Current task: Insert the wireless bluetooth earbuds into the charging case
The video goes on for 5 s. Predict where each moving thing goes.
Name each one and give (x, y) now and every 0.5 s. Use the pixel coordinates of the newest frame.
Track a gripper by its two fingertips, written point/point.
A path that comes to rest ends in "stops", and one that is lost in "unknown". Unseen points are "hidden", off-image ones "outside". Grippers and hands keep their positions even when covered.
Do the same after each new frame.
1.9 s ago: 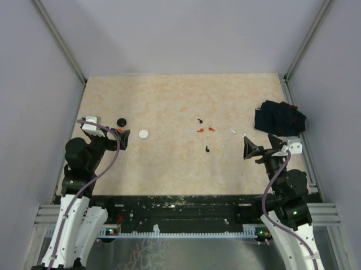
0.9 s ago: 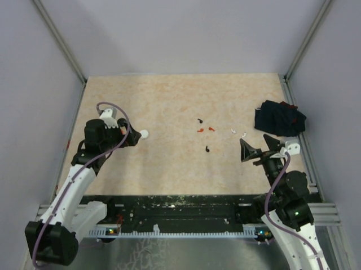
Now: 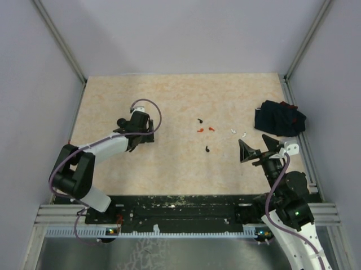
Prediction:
white charging case: (144, 134) hidden hidden hidden hidden (175, 145) (177, 145) (178, 145) (177, 145) (178, 142) (181, 140)
robot's left gripper: (134, 138)/(150, 137) (138, 135)/(150, 134) (140, 135)/(149, 134) (151, 136)/(160, 137) (171, 140)/(179, 146) (173, 142)/(180, 150) (174, 141)/(181, 149) (177, 142)/(184, 152) (177, 142)/(184, 151) (167, 135)/(182, 152) (158, 138)/(174, 152)
robot's right gripper: (240, 139)/(262, 134) (240, 138)/(262, 133) (240, 139)/(262, 134) (230, 139)/(251, 133) (218, 140)/(236, 132) (203, 129)/(217, 124) (191, 136)/(199, 132) (180, 146)/(185, 142) (178, 146)/(180, 145) (178, 144)/(180, 143) (182, 140)/(184, 138)

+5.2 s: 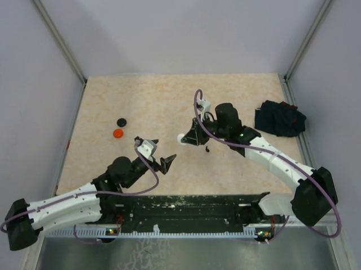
white charging case: (182, 139) (181, 144) (180, 150) (179, 152) (178, 158) (177, 161) (176, 160) stops
robot's left gripper: (159, 140)/(175, 153) (159, 137)/(170, 148) (170, 144)/(174, 152) (175, 151)/(176, 156) (175, 154)/(176, 159) (175, 158)/(175, 163) (176, 161)/(176, 165) (175, 163)/(175, 166) (172, 159)/(173, 162) stops
robot's right gripper: (182, 139)/(184, 138) (182, 146)/(183, 144) (180, 150)/(181, 148) (180, 152)/(180, 150) (178, 159)/(178, 156) (178, 162)/(178, 159) (177, 161)/(177, 158) (176, 161)/(176, 158) (174, 159)/(174, 155) (175, 160)/(174, 156) (176, 160)/(176, 157)

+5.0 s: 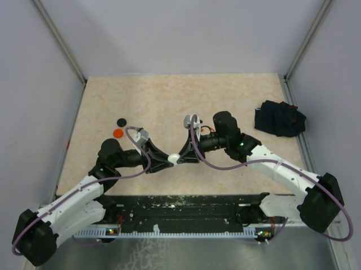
white charging case: (174, 159) (176, 162) (175, 164) (175, 164) (173, 165) (174, 164) (172, 163) (166, 152) (165, 148) stops
robot's left gripper: (172, 159)/(173, 164) (173, 160)/(174, 167) (175, 163)/(175, 169) (175, 165)/(175, 168) (173, 166)/(173, 168) (173, 164)/(173, 167) (172, 166)/(172, 169) (167, 155)/(168, 158) (166, 150)/(167, 152) stops
robot's right gripper: (177, 161)/(177, 157) (178, 164)/(178, 161) (178, 165)/(178, 162) (177, 166)/(177, 163) (176, 166)/(176, 163) (177, 161)/(178, 157) (179, 155)/(180, 150) (194, 134)/(200, 130) (228, 126)/(235, 126) (243, 130)/(250, 131) (243, 134)/(249, 135)

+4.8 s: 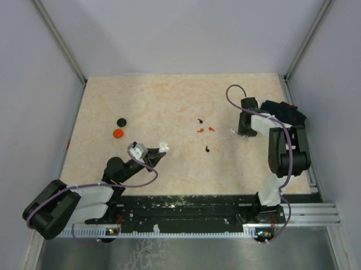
white charging case: (164, 147) (164, 148) (164, 148) (166, 147) (168, 145) (171, 144) (173, 143) (170, 141) stops
white earbud: (244, 135) (244, 135) (244, 135) hidden hidden hidden (180, 136) (174, 136) (170, 138) stops
robot's left gripper: (164, 150)/(166, 152) (164, 150)/(166, 152) (164, 151)/(166, 153) (166, 152)/(167, 154) (168, 148)/(170, 150) (172, 145)/(174, 147) (173, 147)/(174, 149) (172, 144)/(173, 147) stops
robot's right gripper: (243, 135)/(249, 135) (243, 134)/(247, 135) (243, 134)/(247, 134) (238, 131)/(241, 131) (216, 119)/(218, 118) (194, 123)/(197, 121) (180, 134)/(182, 132) (172, 135)/(174, 132) (168, 139)/(169, 136) stops

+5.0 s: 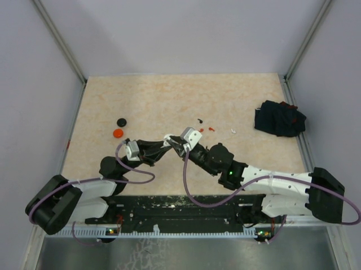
white charging case: (168, 140) (168, 140) (166, 138) (163, 137) (160, 134) (157, 132) (158, 135) (160, 136) (165, 140) (165, 143) (163, 140)
white earbud: (169, 139) (168, 139) (166, 138) (163, 137) (161, 136) hidden hidden hidden hidden hidden hidden
robot's left gripper: (170, 142)/(171, 145) (170, 142)/(171, 144) (167, 140)/(169, 142) (165, 138)/(166, 141) (161, 135)/(163, 137) (159, 134)/(161, 136) (160, 137)/(162, 139) (163, 138)/(164, 141) (166, 141)/(168, 144) (167, 143)/(168, 145) (162, 142)/(164, 144)
robot's right gripper: (167, 139)/(169, 136) (167, 139)/(169, 137) (165, 138)/(167, 136) (161, 137)/(163, 135) (161, 138)/(162, 136) (157, 136)/(159, 135) (159, 139)/(161, 138) (162, 139)/(164, 139) (165, 141)/(168, 142) (160, 137)/(170, 138) (178, 121)/(192, 120)

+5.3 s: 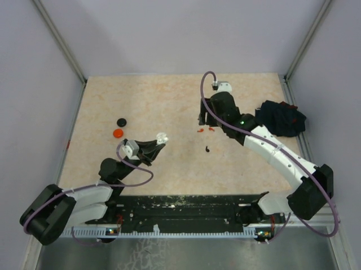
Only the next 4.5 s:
white charging case: (162, 138) (160, 141) (159, 144) stops
white earbud: (165, 140) (162, 143) (162, 145) stops
white earbud: hidden (234, 131) (234, 131) (234, 132) hidden (226, 129) stops
robot's left gripper: (162, 140)/(164, 142) (159, 144)/(161, 146) (159, 146)/(160, 148) stops
robot's right gripper: (200, 116)/(215, 116) (230, 123)/(241, 126) (233, 127)/(241, 129) (233, 129)/(240, 131) (230, 133)/(236, 134) (223, 126)/(228, 126) (225, 123)/(229, 123) (226, 124)/(227, 124) (229, 128)/(231, 128) (230, 134)/(232, 134)

